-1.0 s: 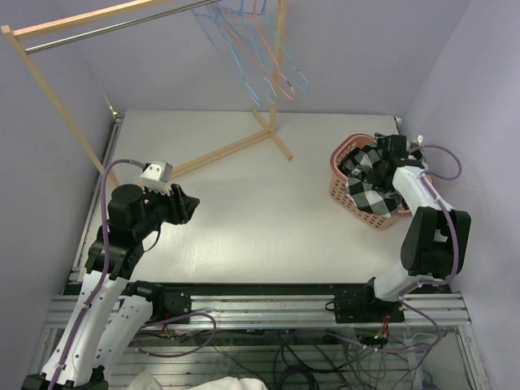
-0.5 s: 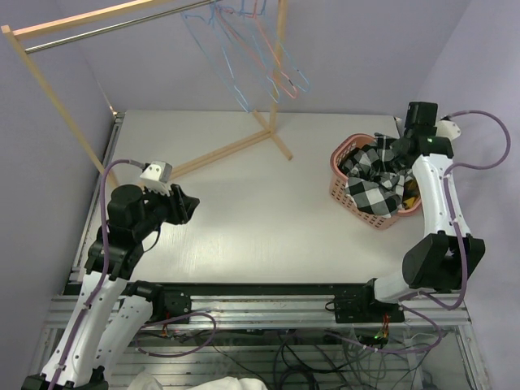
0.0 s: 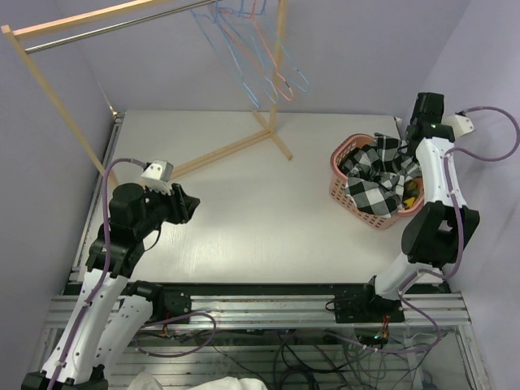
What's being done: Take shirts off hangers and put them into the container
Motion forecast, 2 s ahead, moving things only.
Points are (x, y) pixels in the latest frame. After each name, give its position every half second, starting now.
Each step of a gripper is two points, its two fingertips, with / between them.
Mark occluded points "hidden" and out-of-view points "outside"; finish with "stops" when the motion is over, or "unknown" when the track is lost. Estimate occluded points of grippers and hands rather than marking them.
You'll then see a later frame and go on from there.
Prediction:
robot's right gripper: (418, 147)/(418, 148) (402, 176)/(402, 176) (387, 188)/(388, 188) (390, 188)/(390, 188) (399, 160)/(400, 161)

